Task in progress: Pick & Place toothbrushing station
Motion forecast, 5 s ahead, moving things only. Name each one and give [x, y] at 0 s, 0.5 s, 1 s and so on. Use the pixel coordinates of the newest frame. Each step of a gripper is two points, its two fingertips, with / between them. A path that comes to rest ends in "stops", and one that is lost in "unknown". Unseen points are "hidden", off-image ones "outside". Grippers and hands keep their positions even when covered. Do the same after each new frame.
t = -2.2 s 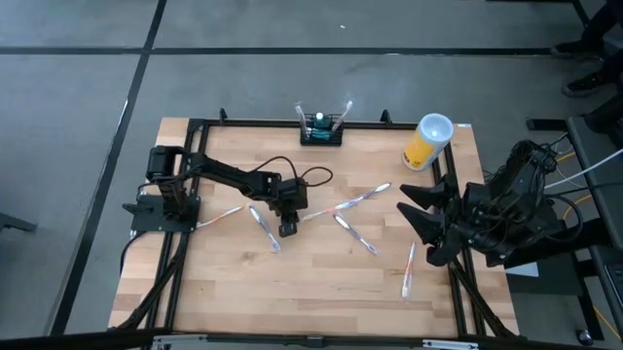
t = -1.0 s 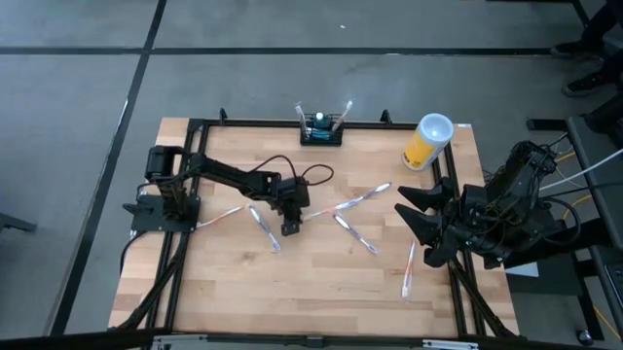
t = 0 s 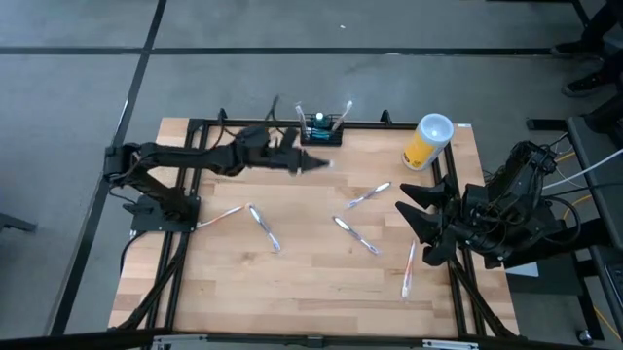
orange wrapped toothbrush: [324, 169] [334, 138] [337, 114] [333, 106] [335, 107] [337, 107] [340, 111] [341, 113] [343, 114] [340, 117] [338, 118]
robot's left gripper: [329, 164]/[329, 164] [338, 124]/[338, 124] [345, 100]/[345, 100] [338, 91]/[338, 91] [339, 91]/[339, 91] [345, 91]/[345, 91] [350, 100]/[350, 100] [351, 96]/[351, 96] [353, 98]/[353, 98] [347, 99]/[347, 99] [344, 105]/[345, 104]

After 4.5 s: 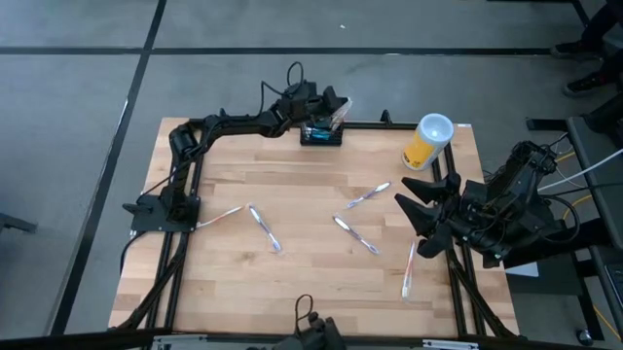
blue wrapped toothbrush: [265, 228] [265, 228] [265, 228] [265, 228] [265, 228] [265, 228] hidden hidden hidden [304, 157] [303, 99]
robot's left gripper: [347, 99]/[347, 99] [344, 105]/[345, 104] [343, 109]/[349, 104] [353, 169]/[358, 171] [297, 192]/[301, 203] [273, 222]/[269, 233] [276, 242]/[269, 252] [286, 251]/[278, 260] [286, 247]/[283, 251] [327, 180]/[327, 180] [294, 63]/[294, 63]
robot's right gripper: [396, 195]/[403, 179] [396, 193]/[404, 178] [397, 191]/[405, 176] [398, 188]/[406, 175] [397, 192]/[404, 178] [396, 194]/[402, 179] [391, 194]/[397, 180] [386, 199]/[391, 186] [386, 201]/[390, 187] [386, 201]/[391, 187] [388, 197]/[394, 182]

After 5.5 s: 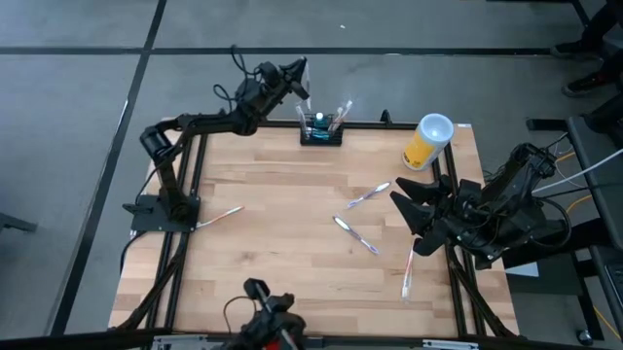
blue wrapped toothbrush: [308, 85] [309, 93] [309, 102] [312, 109] stops
orange wrapped toothbrush: [219, 218] [219, 218] [219, 218] [219, 218] [219, 218] [219, 218] [219, 218] [219, 218] [219, 218] [219, 218] [241, 227]
robot's left gripper: [305, 58]/[305, 58] [311, 69]/[311, 69] [312, 79]/[312, 79] [318, 93]/[320, 94] [308, 79]/[317, 84] [291, 117]/[298, 125] [245, 179]/[252, 189] [227, 211]/[233, 220] [234, 206]/[240, 213] [233, 208]/[238, 216] [246, 216]/[247, 217]
robot's right gripper: [391, 192]/[397, 179] [392, 191]/[397, 178] [392, 191]/[398, 178] [395, 197]/[399, 184] [396, 201]/[400, 186] [395, 203]/[399, 187] [396, 202]/[400, 184] [396, 202]/[399, 183] [396, 203]/[399, 183] [397, 206]/[399, 186] [398, 208]/[399, 188]

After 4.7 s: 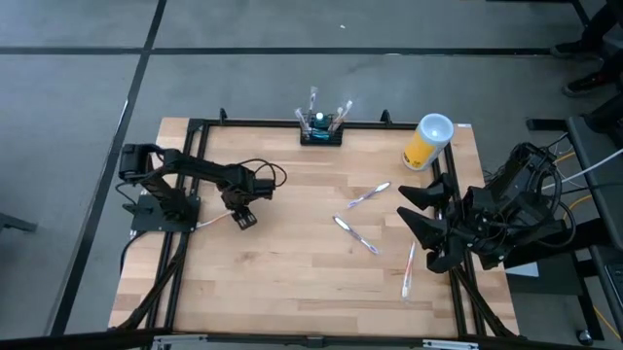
orange wrapped toothbrush: [219, 218] [256, 232] [319, 215] [344, 208] [344, 208] hidden hidden hidden [336, 215] [346, 163] [355, 105]
robot's left gripper: [233, 211]/[237, 219] [273, 217]/[273, 218] [321, 188]/[324, 187] [322, 213]/[322, 221] [349, 217]/[346, 226] [356, 217]/[352, 226] [360, 218]/[356, 226] [363, 219]/[359, 226] [359, 224]/[359, 224] [374, 185]/[374, 186] [368, 80]/[368, 80]

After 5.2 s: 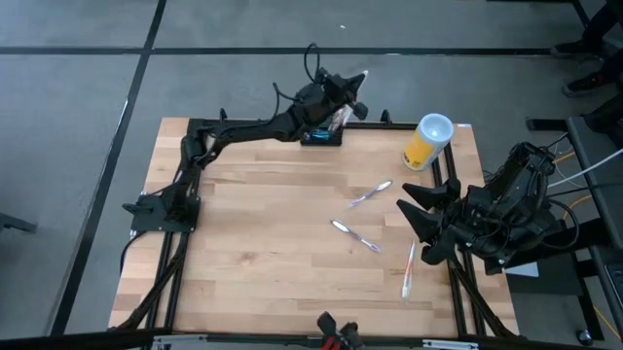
orange wrapped toothbrush: [352, 97] [348, 102] [348, 104] [345, 110] [343, 115] [344, 121] [340, 118] stops
robot's left gripper: [363, 75]/[363, 75] [355, 79]/[355, 79] [354, 85]/[354, 85] [350, 87]/[351, 87] [354, 98]/[354, 98] [348, 115]/[348, 115] [346, 114]/[347, 114] [343, 105]/[345, 106] [354, 104]/[360, 109] [295, 123]/[297, 129] [260, 157]/[261, 163]
robot's right gripper: [398, 201]/[403, 185] [404, 200]/[411, 188] [411, 192]/[417, 180] [412, 191]/[419, 180] [412, 191]/[419, 180] [412, 191]/[419, 180] [412, 194]/[417, 181] [410, 197]/[416, 184] [411, 199]/[417, 186] [412, 206]/[415, 190] [402, 197]/[409, 182]

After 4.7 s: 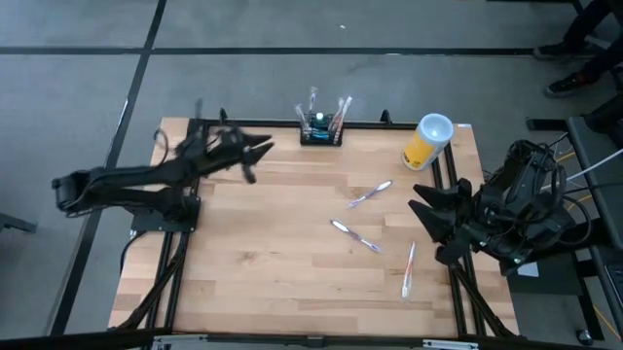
robot's left gripper: [273, 136]/[275, 142] [257, 163]/[259, 170] [248, 170]/[249, 176] [251, 176]/[252, 182] stops
robot's right gripper: [409, 201]/[414, 186] [402, 196]/[410, 181] [402, 200]/[412, 186] [357, 280]/[361, 265] [390, 291]/[389, 279] [417, 301]/[409, 289] [412, 297]/[405, 286] [393, 291]/[389, 284] [386, 289]/[385, 288] [387, 294]/[382, 285] [377, 286]/[372, 276]

